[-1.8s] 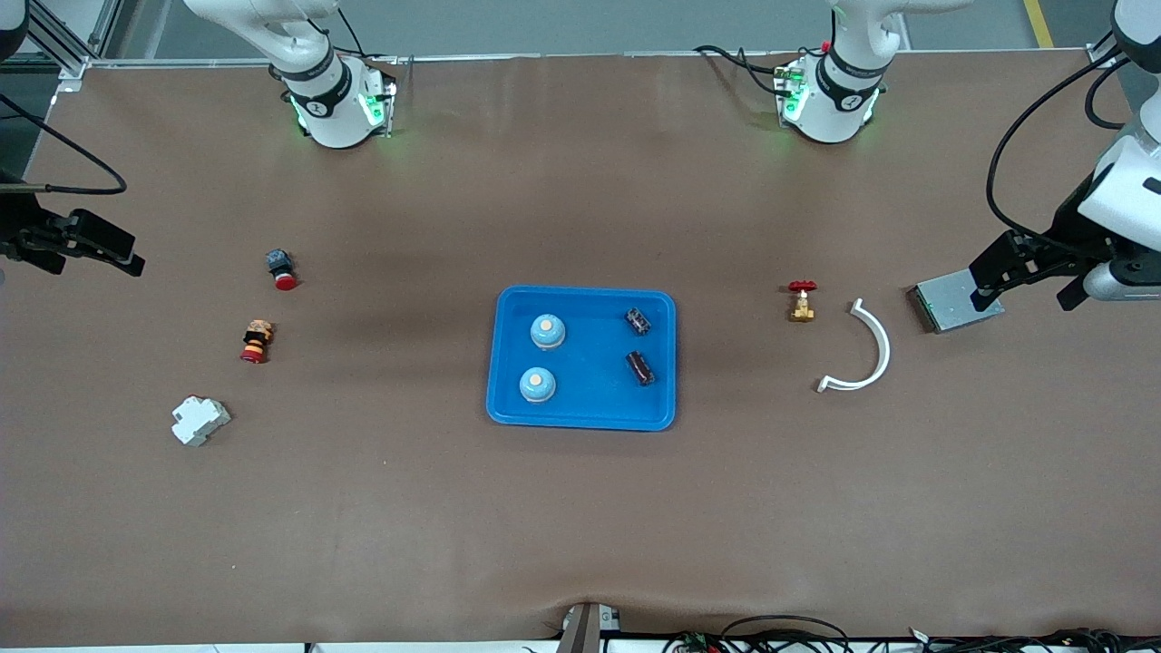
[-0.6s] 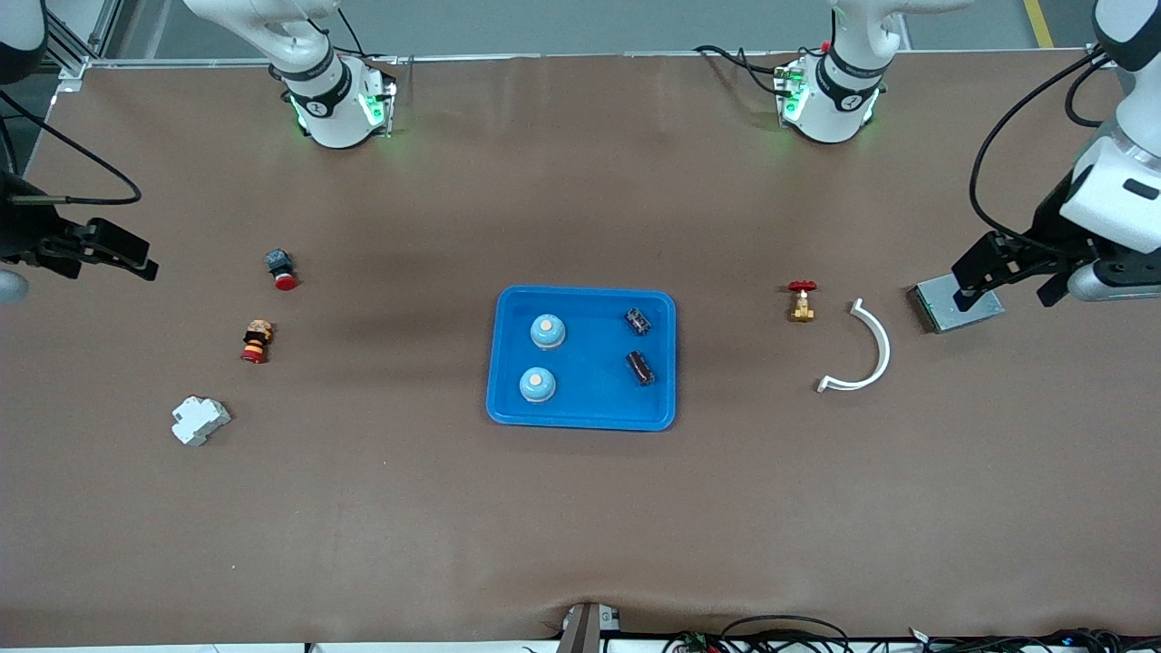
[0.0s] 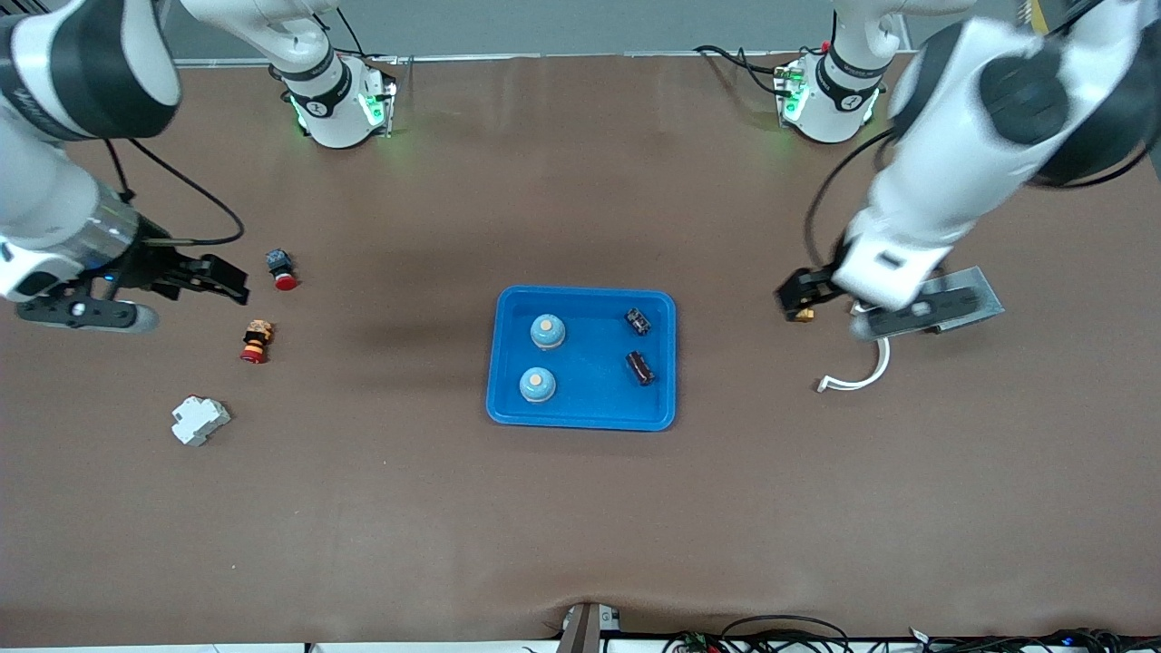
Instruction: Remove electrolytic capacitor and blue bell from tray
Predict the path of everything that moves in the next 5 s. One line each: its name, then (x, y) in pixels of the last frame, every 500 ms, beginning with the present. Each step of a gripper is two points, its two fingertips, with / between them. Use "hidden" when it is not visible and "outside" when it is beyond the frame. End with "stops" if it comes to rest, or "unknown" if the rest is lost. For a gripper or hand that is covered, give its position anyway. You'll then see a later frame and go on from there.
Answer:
blue bell: (548, 330) (548, 330) (548, 330) (548, 330) (548, 330) (548, 330) (548, 330) (548, 330) (547, 331) (536, 337) (481, 344)
robot's left gripper: (793, 315)/(856, 301) (685, 327)/(740, 311) (665, 350)/(715, 330) (638, 361)/(685, 339) (619, 372)/(659, 343) (616, 378)/(655, 350) (617, 384)/(655, 357) (612, 382)/(649, 354) (610, 380)/(647, 352) (616, 383)/(652, 355) (623, 380)/(645, 363)
robot's right gripper: (178, 294)/(242, 298) (279, 297)/(337, 305) (379, 296)/(432, 309) (458, 302)/(506, 318) (493, 310)/(538, 326) (520, 315)/(563, 332) (523, 319)/(565, 335) (525, 323)/(567, 339) (536, 329)/(565, 341) (531, 331)/(562, 343) (471, 337)/(506, 347)

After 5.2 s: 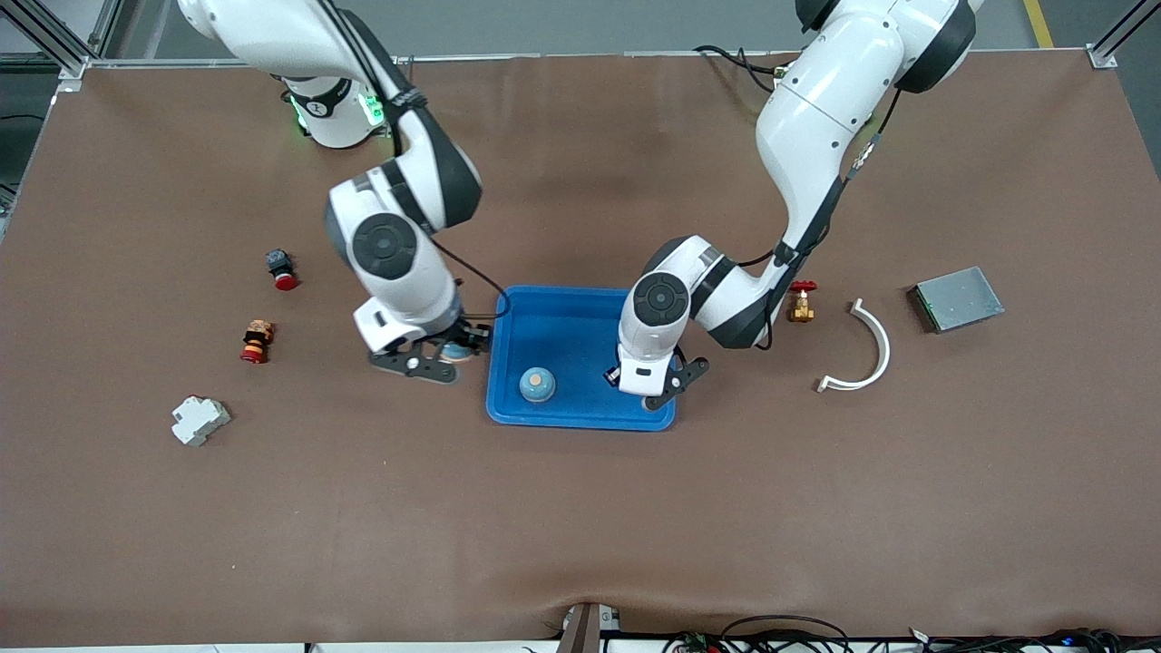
blue bell: (455, 346) (380, 350) (338, 346) (316, 341) stops
dark brown electrolytic capacitor: hidden hidden hidden hidden hidden hidden (947, 395) (935, 397) (929, 389) stops
robot's left gripper: (626, 378)/(640, 367) (623, 381)/(637, 370) (648, 379)/(664, 369) (743, 373)/(762, 365) (845, 363)/(867, 359) (932, 366)/(955, 366) (935, 386)/(957, 389) (924, 391)/(945, 394) (923, 382)/(942, 384) stops
robot's right gripper: (440, 340)/(476, 348) (365, 349)/(400, 351) (319, 346)/(353, 344) (298, 340)/(330, 337) (295, 343)/(326, 339) (301, 347)/(331, 344) (299, 350)/(333, 346) (291, 355)/(335, 349) (293, 354)/(339, 348) (383, 335)/(430, 339) (469, 326)/(518, 340)

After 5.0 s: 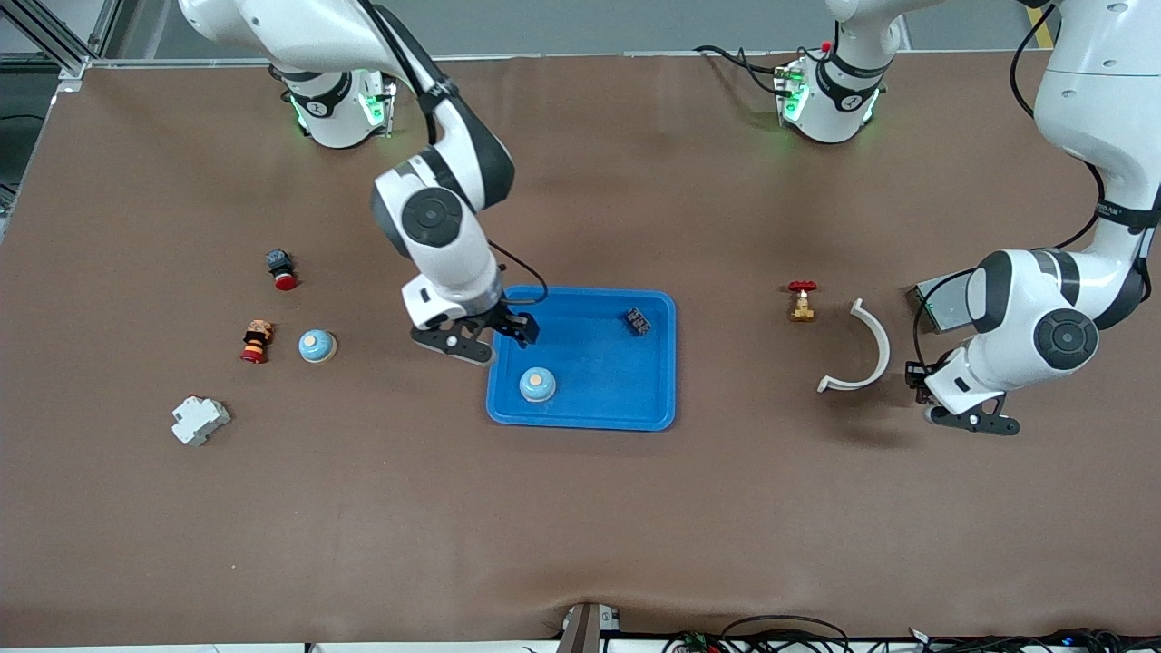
blue bell: (537, 385) (537, 385) (537, 385) (537, 385) (537, 385) (537, 385) (519, 388) (478, 395) (406, 410) (351, 417) (322, 420)
robot's left gripper: (915, 384)/(934, 387) (909, 383)/(927, 386) (907, 384)/(925, 387) (902, 384)/(942, 392) (909, 385)/(965, 389) (860, 388)/(911, 372) (792, 381)/(838, 352) (731, 365)/(771, 328) (686, 354)/(722, 313) (645, 349)/(680, 312) (629, 352)/(663, 316)
robot's right gripper: (474, 327)/(521, 342) (509, 354)/(555, 370) (510, 366)/(555, 381) (512, 373)/(556, 389) (513, 376)/(556, 391) (524, 379)/(553, 390) (520, 369)/(551, 382) (457, 386)/(491, 394) (390, 405)/(425, 408) (333, 415)/(367, 414) (304, 420)/(337, 415)

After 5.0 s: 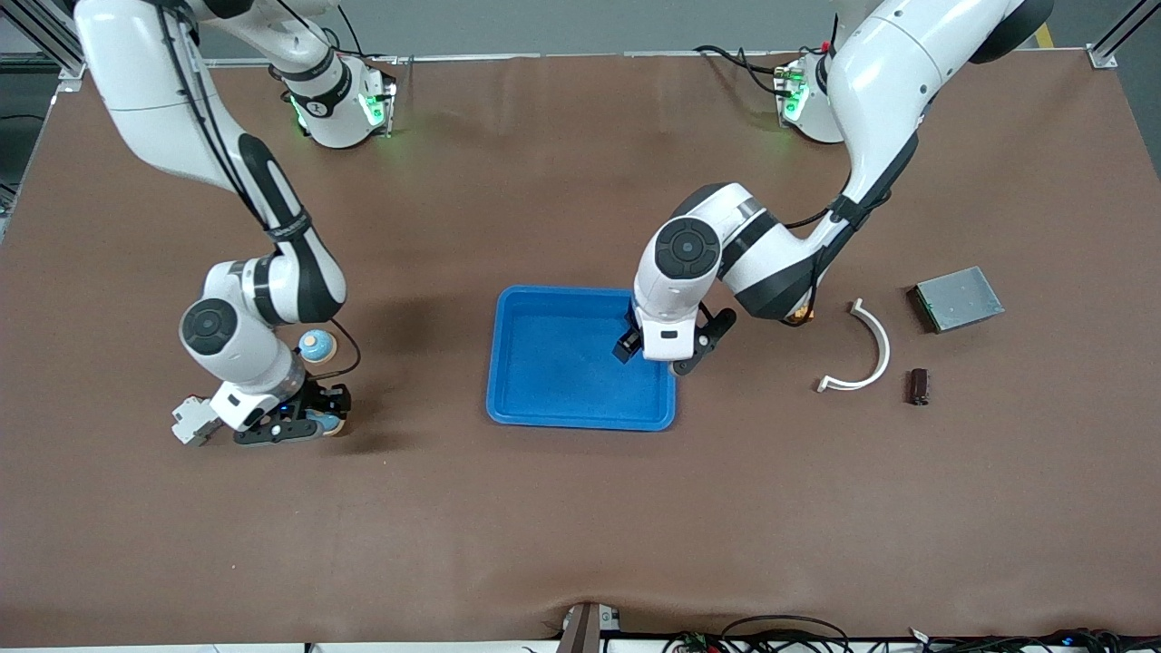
blue bell: (325, 421) (290, 417) stops
robot's left gripper: (629, 352)/(663, 315) (619, 356)/(652, 321) (618, 359)/(648, 324) (620, 357)/(650, 322) (617, 353)/(646, 319) (617, 353)/(647, 318) (614, 351)/(644, 316) (613, 348)/(642, 314) (619, 351)/(645, 321) (626, 347)/(636, 334) (629, 348)/(640, 335)
robot's right gripper: (307, 419)/(341, 415) (274, 418)/(306, 412) (281, 412)/(312, 406) (282, 412)/(313, 406) (281, 414)/(312, 408) (280, 418)/(311, 412) (275, 421)/(313, 414) (263, 423)/(309, 413) (221, 406)/(273, 395) (180, 375)/(238, 366) (161, 330)/(225, 328)

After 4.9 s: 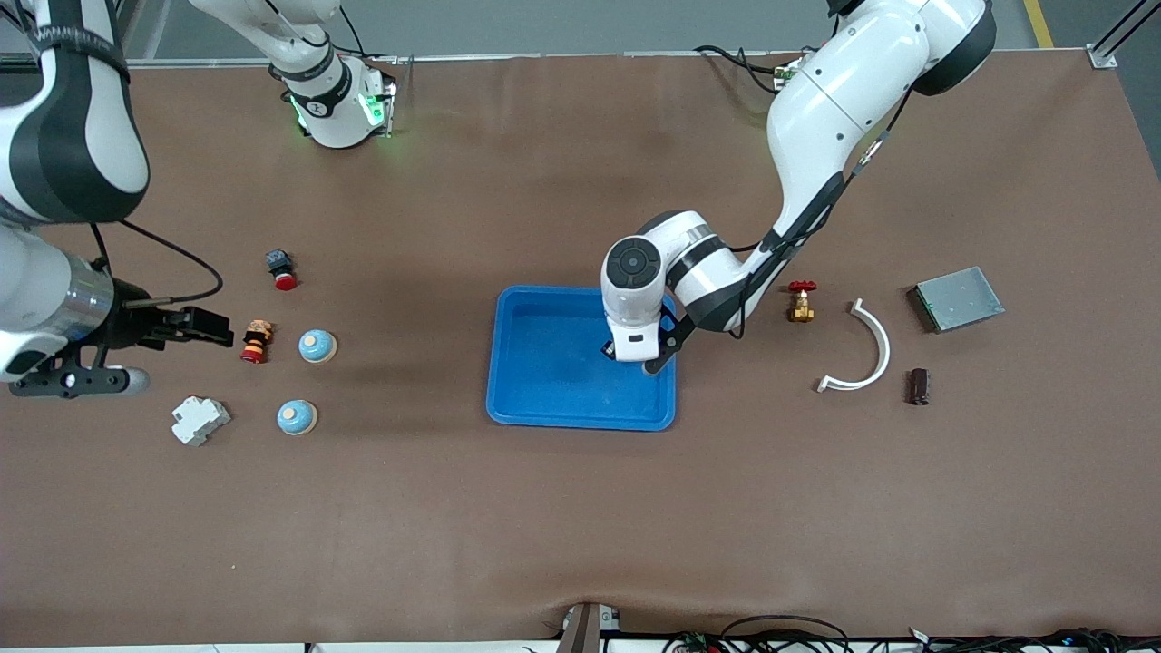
robot's left gripper: (626, 348)/(637, 336) (644, 347)/(658, 335) (731, 347)/(749, 340) (827, 348)/(848, 347) (833, 363)/(853, 364) (826, 357)/(844, 358) (830, 361)/(848, 363) (826, 362)/(843, 364) stops
robot's right gripper: (166, 341)/(229, 338) (146, 310)/(214, 309) (114, 301)/(183, 303) (86, 287)/(155, 292) (85, 279)/(152, 284) (85, 268)/(152, 273) (83, 266)/(150, 271) (62, 265)/(135, 268) stops

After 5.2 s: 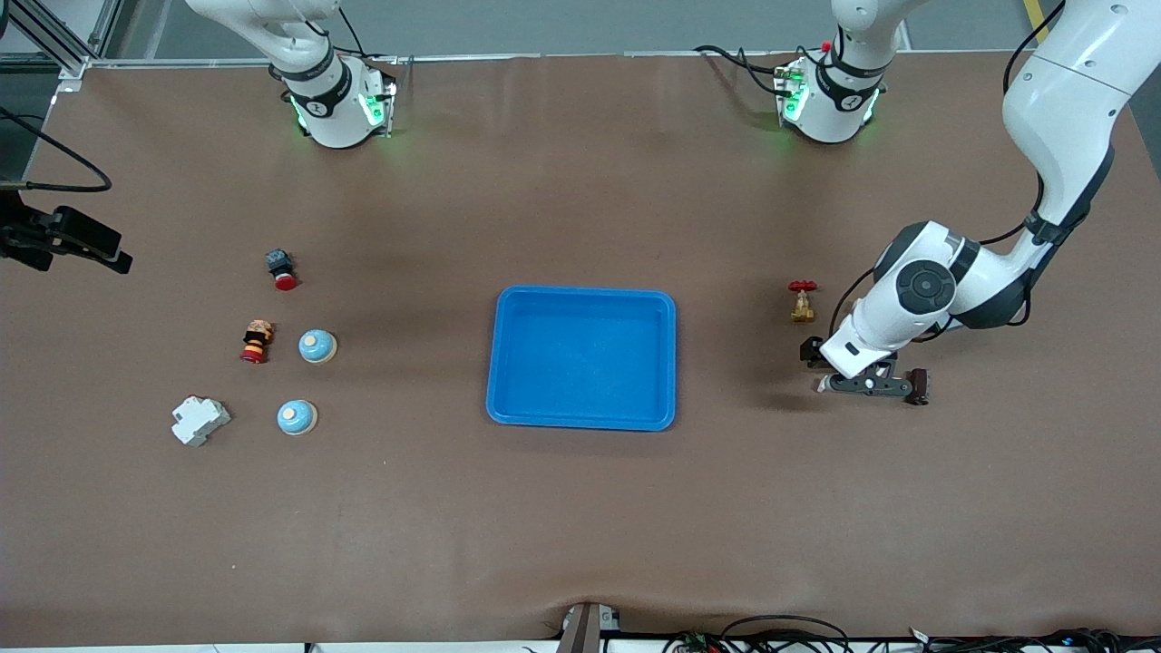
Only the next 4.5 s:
robot's left gripper: (813, 364)/(857, 367) (843, 378)/(893, 378) (875, 387)/(931, 387) (942, 380)/(1004, 385) (1040, 342)/(1106, 348) (1065, 303)/(1139, 309) (1084, 268)/outside (1055, 260)/(1133, 259) (999, 246)/(1074, 247) (997, 240)/(1074, 242)

